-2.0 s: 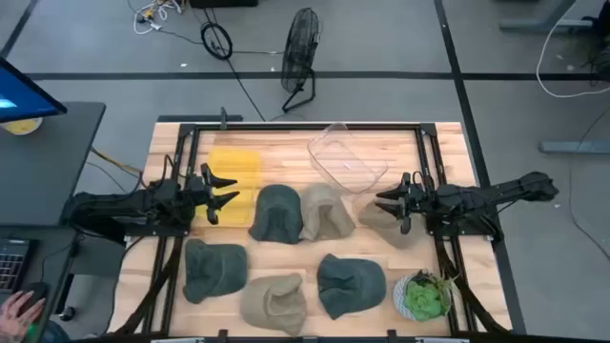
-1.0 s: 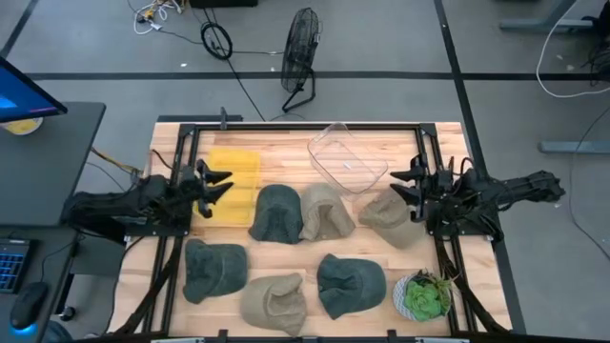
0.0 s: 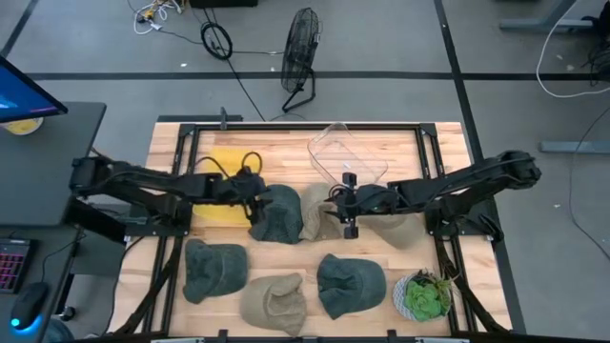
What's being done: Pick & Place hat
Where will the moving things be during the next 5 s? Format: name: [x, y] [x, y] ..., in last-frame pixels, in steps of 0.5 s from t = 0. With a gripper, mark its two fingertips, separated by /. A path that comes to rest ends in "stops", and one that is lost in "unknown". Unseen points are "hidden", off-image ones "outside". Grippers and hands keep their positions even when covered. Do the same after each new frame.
dark green cap: [277, 215] [277, 215] [277, 215] [280, 212] [261, 190] [219, 172] [232, 173] [236, 174] [240, 175] stops
robot's left gripper: [270, 192]/[273, 201] [272, 197]/[275, 206] [274, 205]/[276, 212] [276, 203]/[276, 203] [258, 180]/[258, 180] [220, 165]/[220, 165] [237, 165]/[237, 166] [234, 170]/[235, 173] [237, 156]/[240, 167] [241, 173]/[242, 185] [207, 210]/[209, 221]

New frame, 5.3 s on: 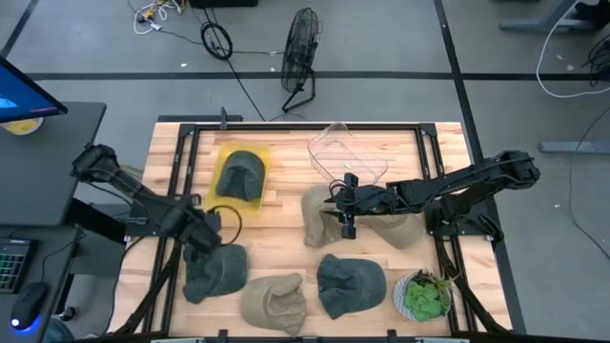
dark green cap: [214, 271] [214, 271] [217, 272] [229, 256] [238, 206] [236, 171] [236, 170] [241, 177] [234, 178] stops
robot's left gripper: [199, 225]/[200, 236] [207, 247]/[205, 257] [210, 253]/[209, 256] [217, 251]/[217, 251] [216, 201]/[217, 201] [216, 169]/[216, 169] [221, 171]/[221, 171] [227, 181]/[227, 181] [217, 179]/[223, 182] [214, 165]/[224, 172] [227, 153]/[237, 160]
robot's right gripper: [324, 211]/[324, 202] [324, 211]/[324, 202] [324, 211]/[324, 202] [324, 211]/[324, 202] [323, 211]/[324, 202] [323, 211]/[324, 202] [324, 211]/[324, 202] [324, 211]/[324, 202] [324, 212]/[324, 202] [322, 223]/[322, 213] [325, 243]/[326, 234]

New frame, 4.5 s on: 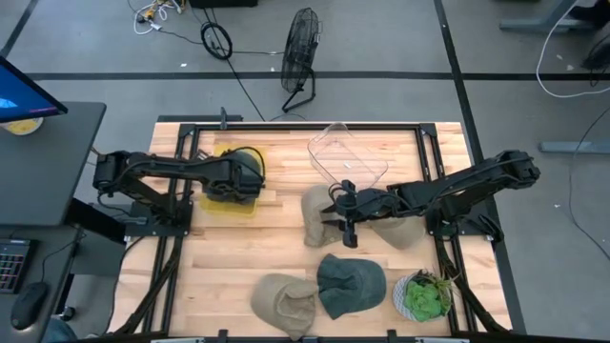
dark green cap: [350, 286] [350, 286] [350, 287] [351, 284] [353, 281] [350, 277] [329, 256] [307, 233] [293, 219] stops
robot's left gripper: [214, 165]/[224, 172] [227, 153]/[237, 160] [229, 153]/[239, 160] [229, 153]/[239, 160] [229, 153]/[239, 160] [233, 159]/[241, 168] [238, 173]/[244, 185] [264, 192]/[268, 205] [273, 200]/[276, 213] [276, 200]/[279, 212] [276, 207]/[278, 219]
robot's right gripper: [322, 223]/[322, 213] [325, 243]/[326, 234] [347, 278]/[349, 269] [352, 275]/[353, 266] [356, 267]/[356, 264] [352, 261]/[352, 261] [340, 247]/[340, 247] [312, 222]/[312, 222] [291, 208]/[291, 208] [285, 214]/[285, 214] [291, 211]/[291, 211]

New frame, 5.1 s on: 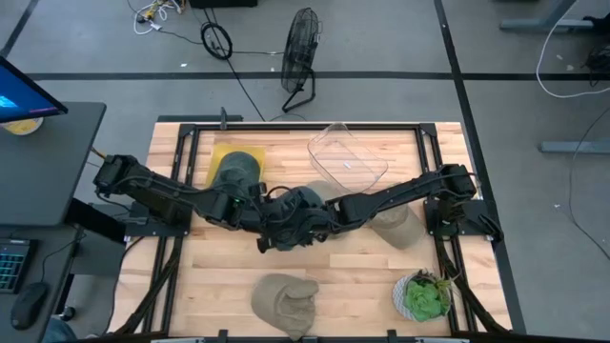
dark green cap: [295, 218] [294, 216] [291, 217] [280, 208] [254, 181] [239, 176] [236, 182] [235, 182] stops
robot's left gripper: [278, 208]/[280, 220] [283, 207]/[285, 220] [282, 202]/[283, 211] [277, 206]/[277, 206] [238, 168]/[239, 169] [226, 177]/[227, 177] [221, 187]/[222, 187] [215, 188]/[221, 188] [226, 178]/[231, 186] [226, 173]/[228, 182] [225, 175]/[226, 175]
robot's right gripper: [292, 211]/[292, 211] [286, 211]/[286, 211] [285, 221]/[285, 221] [290, 214]/[289, 213] [298, 217]/[296, 207] [302, 219]/[300, 210] [302, 217]/[301, 209] [303, 213]/[302, 205] [304, 213]/[303, 204] [302, 221]/[300, 213] [299, 221]/[297, 213]

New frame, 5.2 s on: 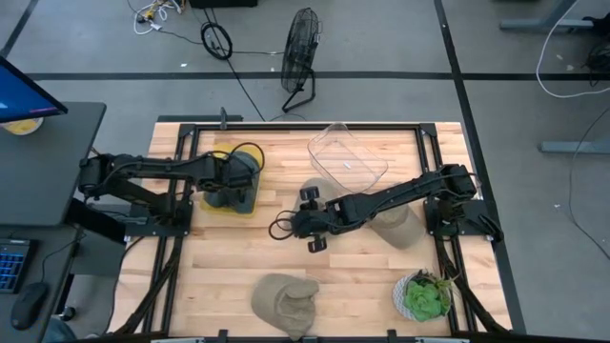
robot's left gripper: [227, 178]/[227, 178] [229, 181]/[230, 182] [227, 183]/[229, 184] [226, 170]/[233, 179] [249, 186]/[253, 196] [261, 211]/[263, 222] [265, 216]/[267, 227] stops
robot's right gripper: [299, 221]/[298, 213] [299, 221]/[298, 213] [299, 221]/[298, 213] [299, 222]/[298, 212] [302, 223]/[302, 212] [310, 231]/[309, 220] [302, 216]/[302, 206] [310, 204]/[309, 195] [308, 200]/[308, 193] [306, 199]/[306, 199] [316, 194]/[315, 194]

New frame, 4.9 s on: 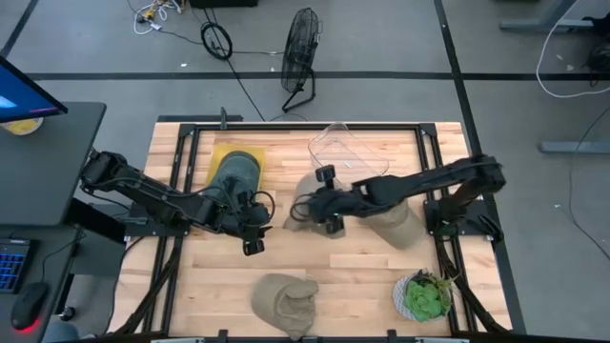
beige cap: [315, 205] [347, 187] [364, 161] [354, 162] [352, 176] stops
clear plastic bin: [348, 160] [348, 160] [347, 160] [346, 163] [345, 174] stops
robot's right gripper: [311, 195]/[311, 194] [345, 179]/[345, 179] [357, 149]/[356, 149] [339, 170]/[339, 170] [340, 171]/[337, 167] [346, 178]/[344, 171] [364, 184]/[368, 176] [391, 210]/[398, 205] [402, 212]/[411, 211] [401, 204]/[410, 204] [398, 202]/[399, 202]

